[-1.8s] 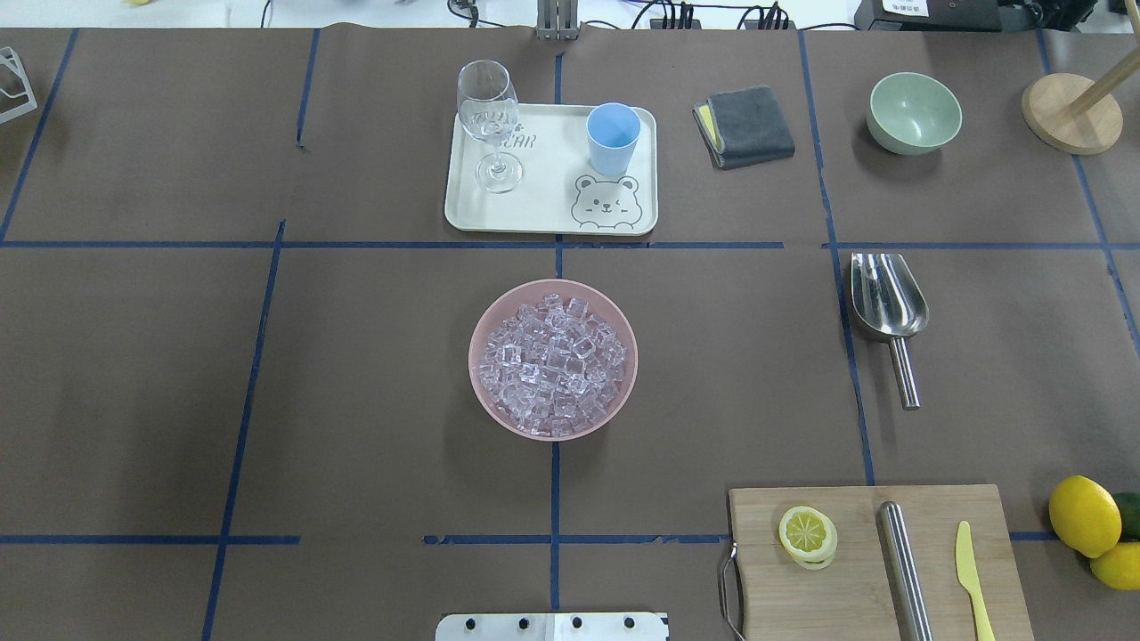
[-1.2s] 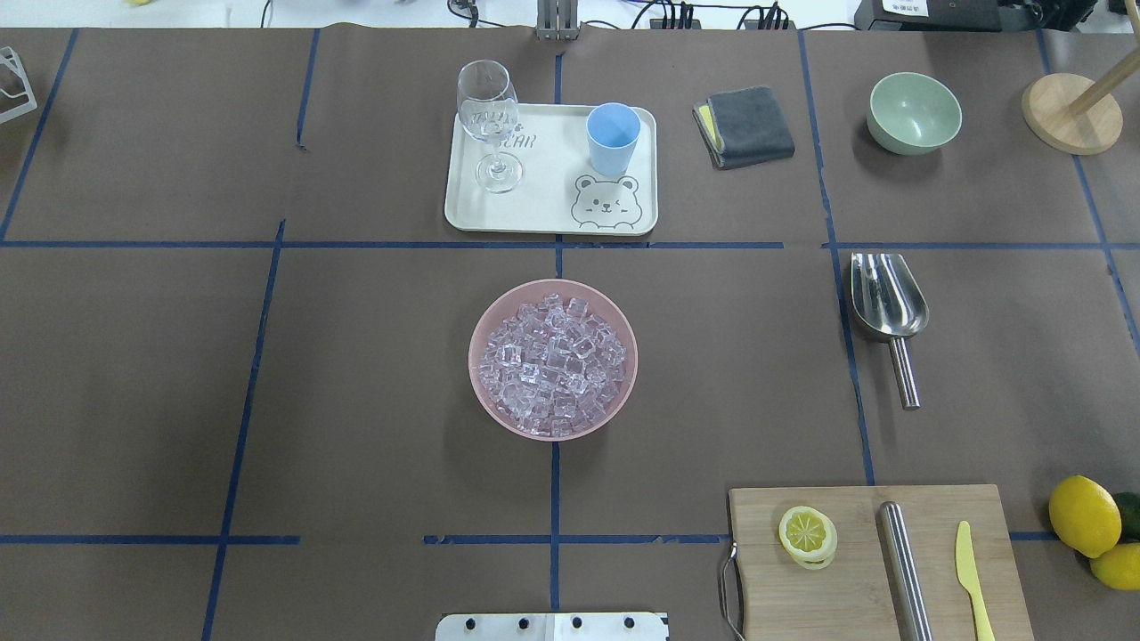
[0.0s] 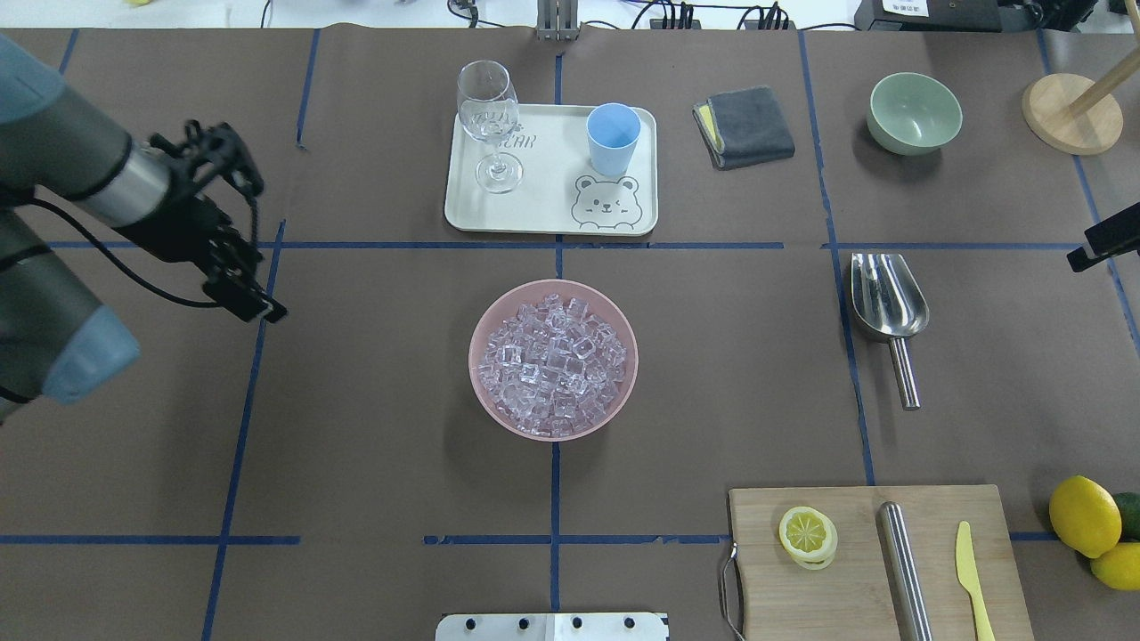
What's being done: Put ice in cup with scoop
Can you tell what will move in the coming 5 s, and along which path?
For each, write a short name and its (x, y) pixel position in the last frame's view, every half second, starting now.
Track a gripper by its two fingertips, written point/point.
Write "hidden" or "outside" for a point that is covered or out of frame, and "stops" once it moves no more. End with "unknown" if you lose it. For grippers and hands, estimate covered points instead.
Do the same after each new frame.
robot's left gripper: (252, 263)/(273, 312) (377, 314)/(377, 373) (448, 362)/(444, 425) (478, 362)/(478, 427) (480, 361)/(480, 427) (475, 350)/(477, 415) stops
robot's right gripper: (1073, 266)/(1138, 260) (1030, 282)/(1101, 281) (993, 315)/(1066, 317) (949, 358)/(1024, 359) (916, 391)/(991, 392) (899, 385)/(973, 388) (877, 381)/(949, 386) (875, 396)/(938, 398) (871, 390)/(923, 392) (882, 376)/(934, 381) (878, 388)/(927, 393)

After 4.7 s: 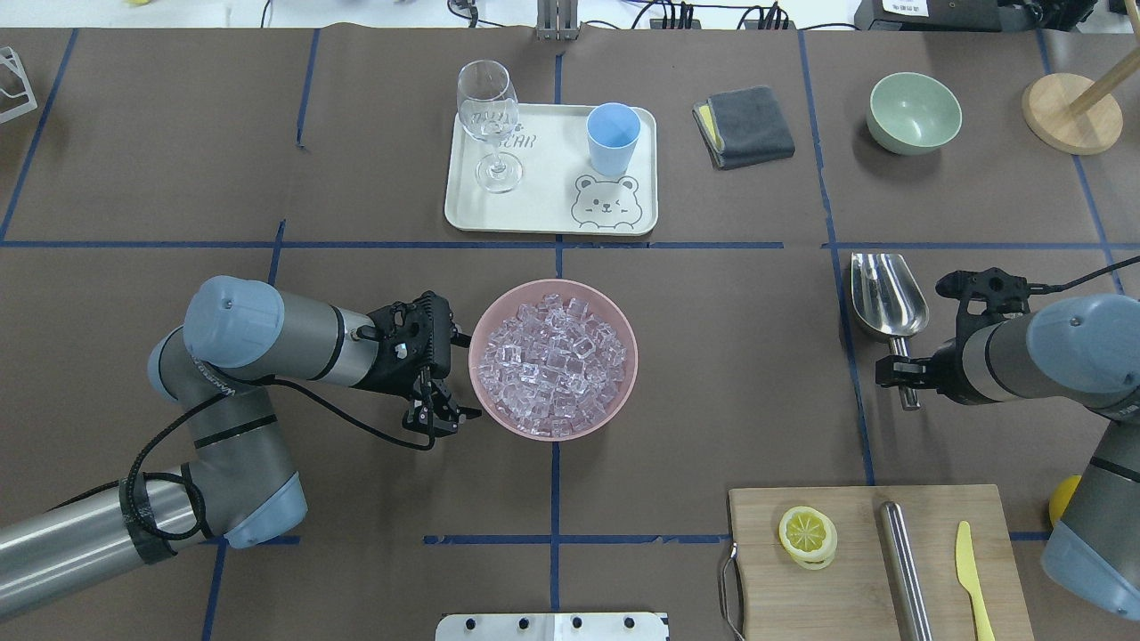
metal ice scoop: (889, 312) (890, 311) (896, 309) (893, 295) (847, 272) (761, 276) (668, 284) (642, 308) (622, 334) (611, 349) hidden
robot's right gripper: (883, 381)/(934, 386) (877, 392)/(923, 395) (889, 392)/(905, 393) (889, 382)/(905, 382) (872, 362)/(887, 358) (797, 352)/(811, 344) (740, 360)/(753, 348) (756, 349)/(765, 331) (758, 341)/(764, 321) (730, 357)/(731, 336) (734, 364)/(733, 343)

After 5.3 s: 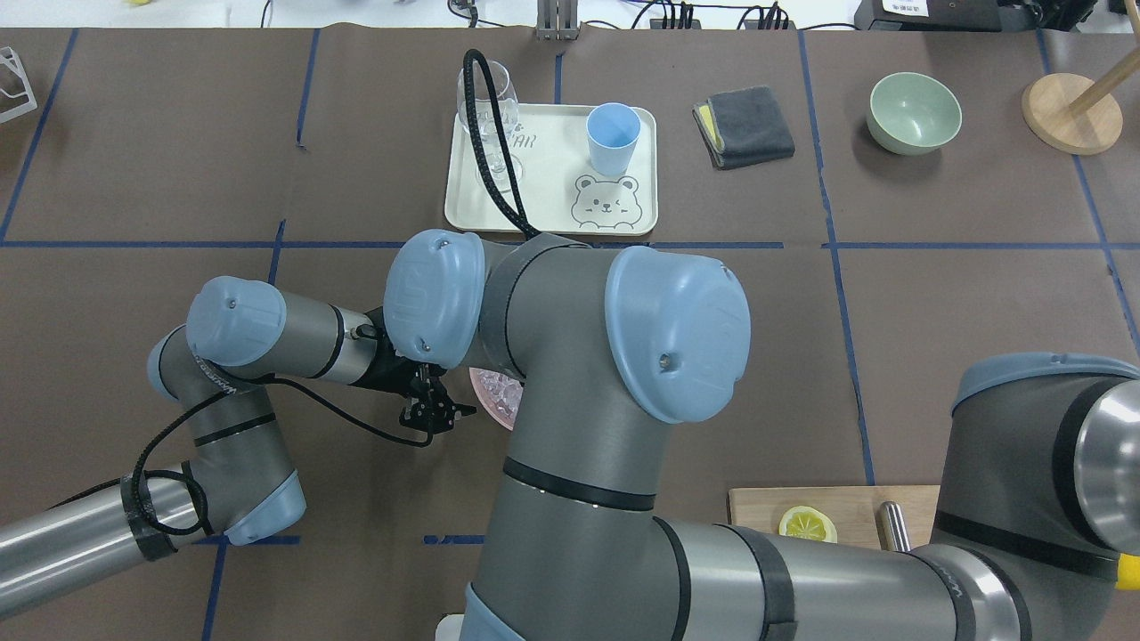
metal ice scoop: hidden hidden hidden hidden (566, 370) (567, 368) (568, 362) (565, 343) (565, 329) (577, 318) (601, 284)
robot's right gripper: (723, 362)/(722, 341) (705, 366)/(705, 345) (682, 371)/(682, 352) (683, 374)/(683, 356) (687, 381)/(689, 363) (679, 386)/(682, 369) (673, 392)/(677, 376) (673, 384)/(678, 369) (667, 385)/(673, 371) (672, 386)/(679, 372) (681, 371)/(692, 358)

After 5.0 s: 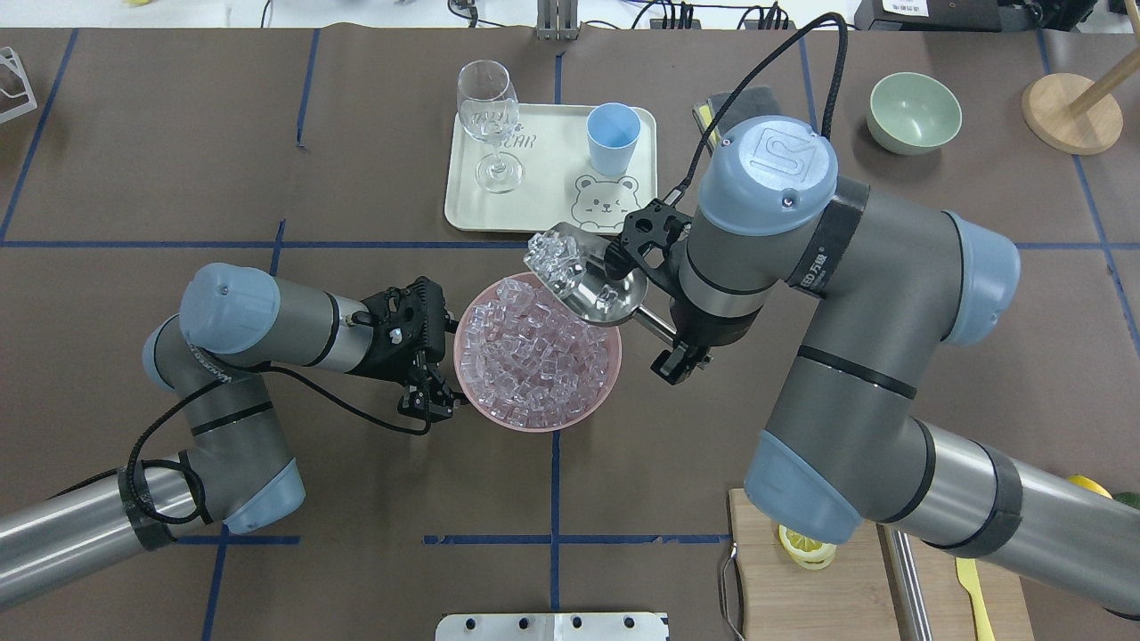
metal ice scoop: (600, 285) (638, 218) (630, 159) (627, 144) (624, 131) (629, 141) (623, 137) hidden hidden hidden hidden
robot's right gripper: (681, 371)/(691, 358) (695, 318)/(710, 309) (670, 259)/(686, 254) (655, 232)/(672, 228) (656, 230)/(673, 226) (664, 239)/(680, 235) (659, 230)/(676, 226) (658, 232)/(675, 228) (665, 226)/(682, 221) (659, 204)/(676, 200) (658, 200)/(675, 195)

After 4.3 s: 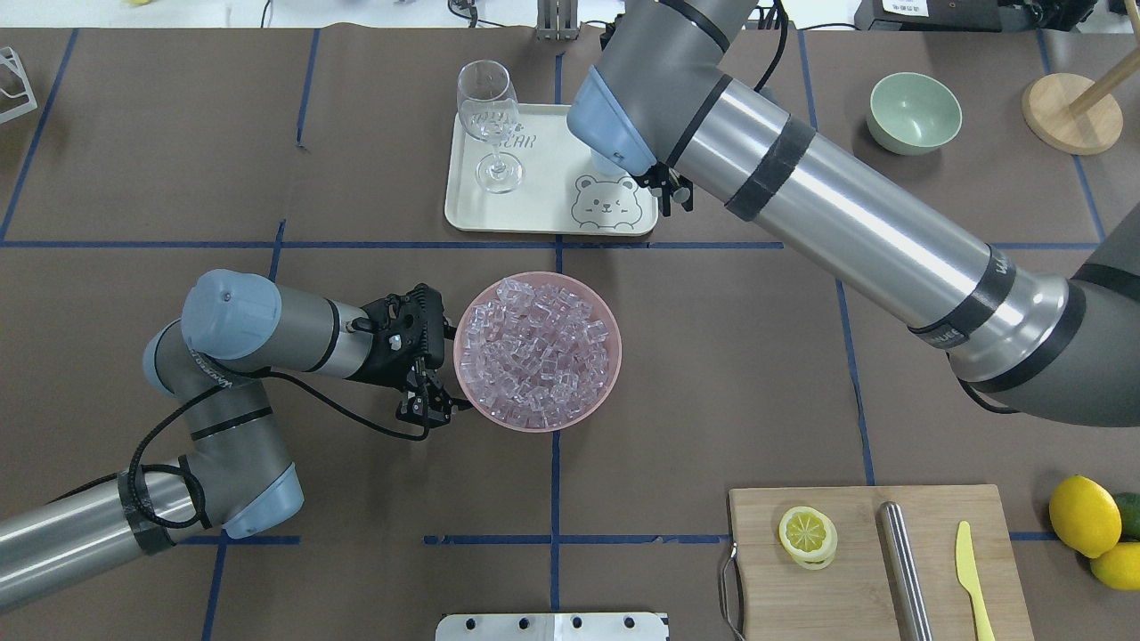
metal ice scoop: hidden hidden hidden hidden (839, 187) (889, 206) (915, 246) (929, 278) (922, 289) (913, 305) (909, 310)
robot's left gripper: (470, 340)/(473, 404) (469, 341)/(473, 404) (470, 340)/(474, 404) (471, 340)/(475, 404) (470, 340)/(475, 403) (455, 323)/(463, 385) (381, 282)/(394, 342) (270, 237)/(293, 294) (109, 222)/(143, 277) (2, 200)/(51, 250) outside/(30, 248)
robot's right gripper: (666, 216)/(683, 212) (655, 198)/(672, 193) (662, 203)/(679, 199) (702, 229)/(720, 224) (802, 279)/(821, 276) (908, 314)/(926, 313) (942, 352)/(959, 352) (937, 378)/(954, 376) (931, 385)/(947, 384) (925, 400)/(941, 399) (922, 406)/(938, 404)

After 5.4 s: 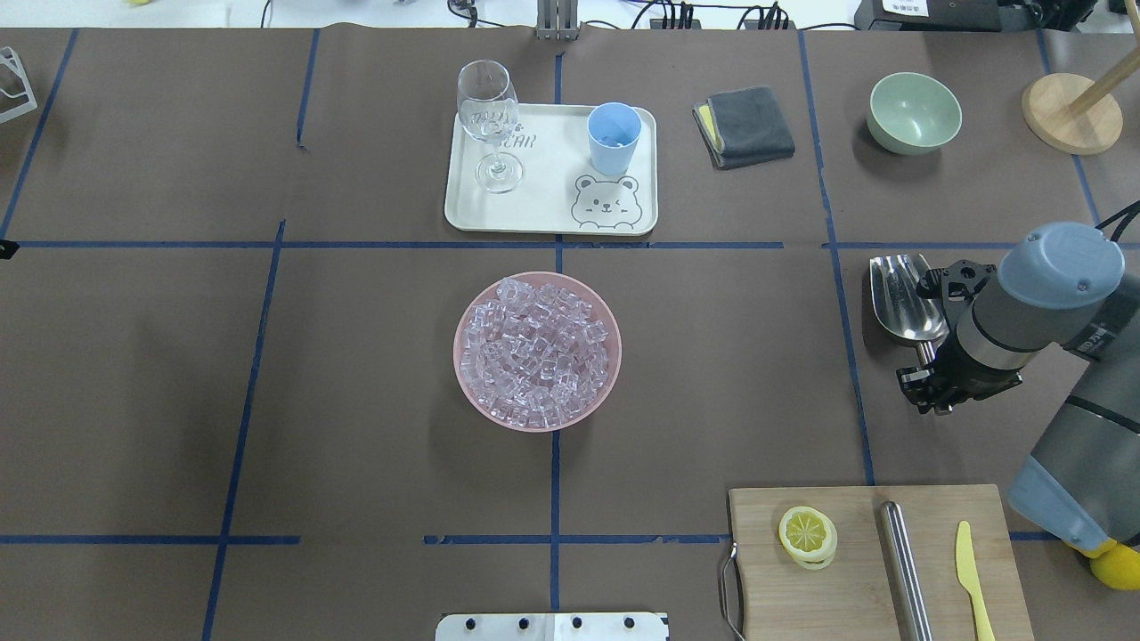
robot's left gripper: outside/(20, 254) outside/(11, 257) outside outside outside outside outside outside outside outside outside
robot's right gripper: (920, 408)/(936, 407) (912, 411)/(931, 410) (892, 397)/(952, 394) (947, 348)/(1021, 346) (1072, 304)/outside outside outside outside outside outside outside

